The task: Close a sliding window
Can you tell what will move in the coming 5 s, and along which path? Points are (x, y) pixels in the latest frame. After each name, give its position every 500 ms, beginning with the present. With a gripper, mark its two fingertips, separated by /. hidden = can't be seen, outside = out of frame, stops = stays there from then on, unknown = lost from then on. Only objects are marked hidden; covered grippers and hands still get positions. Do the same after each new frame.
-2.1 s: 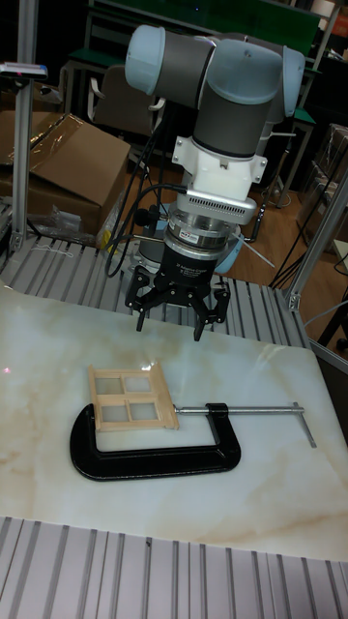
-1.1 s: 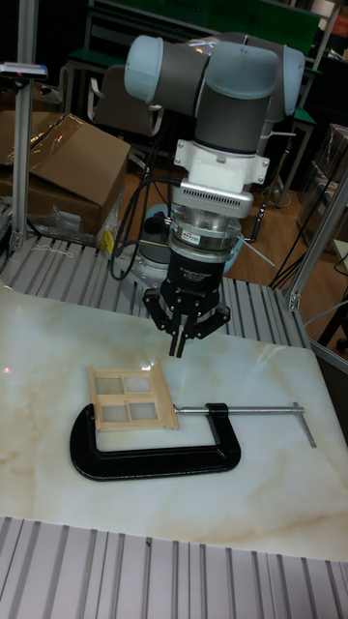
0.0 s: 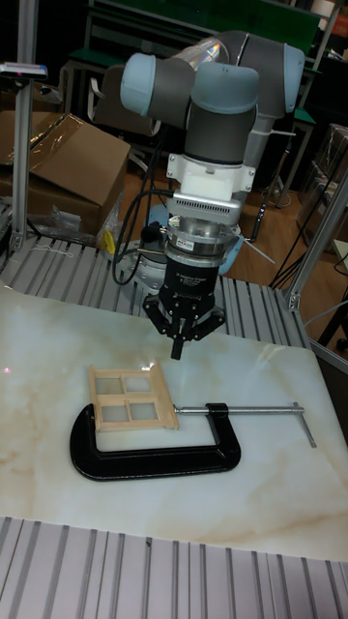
black two-finger gripper: (173, 358)/(178, 359) (170, 360)/(174, 361) (165, 362)/(170, 362) (161, 363)/(165, 364) (154, 354)/(158, 355) (150, 352)/(153, 354) (146, 354)/(149, 355) (139, 362)/(143, 363) (133, 370)/(137, 371) (129, 376)/(133, 377) (128, 380)/(132, 381)

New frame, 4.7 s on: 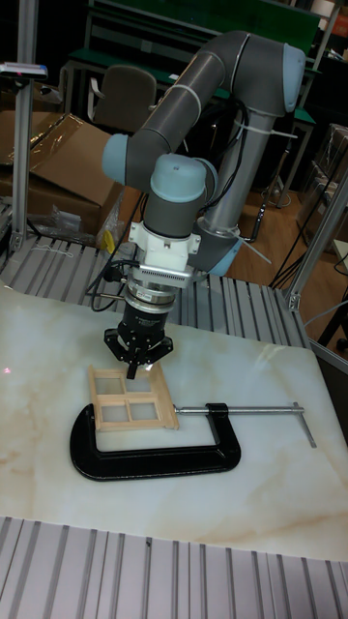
small wooden sliding window sash: (138, 385) (138, 385) (138, 385) (138, 385) (138, 385) (138, 385) (137, 385) (134, 385) (131, 385) (128, 385) (126, 385)
black two-finger gripper: (128, 378)/(132, 379) (129, 382)/(132, 383) (129, 386)/(133, 386) (129, 386)/(132, 387) (128, 387)/(132, 387) (128, 387)/(132, 388) (128, 387)/(131, 388) (124, 387)/(128, 388) (121, 387)/(125, 387) (118, 387)/(122, 387) (116, 386)/(120, 387)

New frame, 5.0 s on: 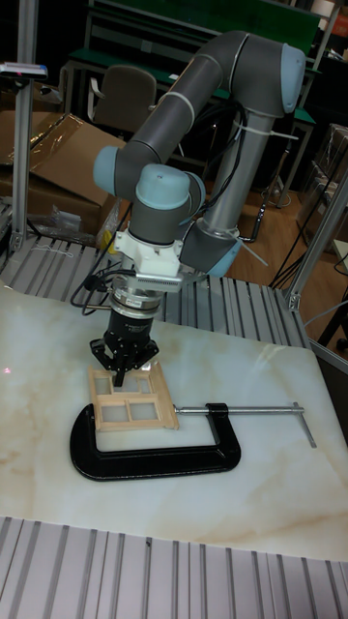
small wooden sliding window sash: (126, 385) (124, 385) (121, 385) (117, 385) (113, 386) stops
black two-finger gripper: (116, 386)/(120, 387) (114, 386)/(118, 386) (111, 386)/(115, 386) (107, 386)/(111, 386) (103, 386)/(107, 386) (101, 386)/(105, 386) (101, 386)/(105, 386) (105, 386)/(109, 386) (106, 384)/(110, 384) stops

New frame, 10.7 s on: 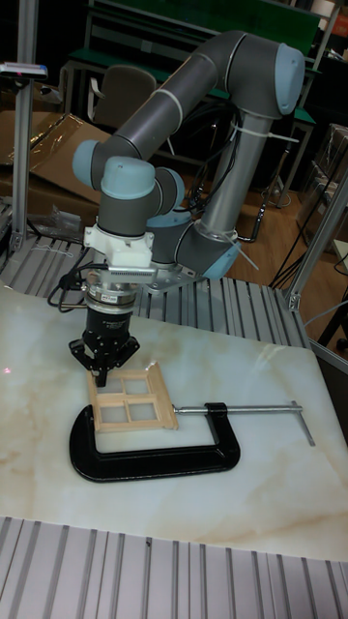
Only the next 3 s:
black two-finger gripper: (99, 386)/(103, 387) (99, 385)/(103, 386) (99, 383)/(103, 384) (103, 372)/(107, 373) (106, 363)/(110, 363) (107, 359)/(111, 360) (108, 356)/(112, 357)

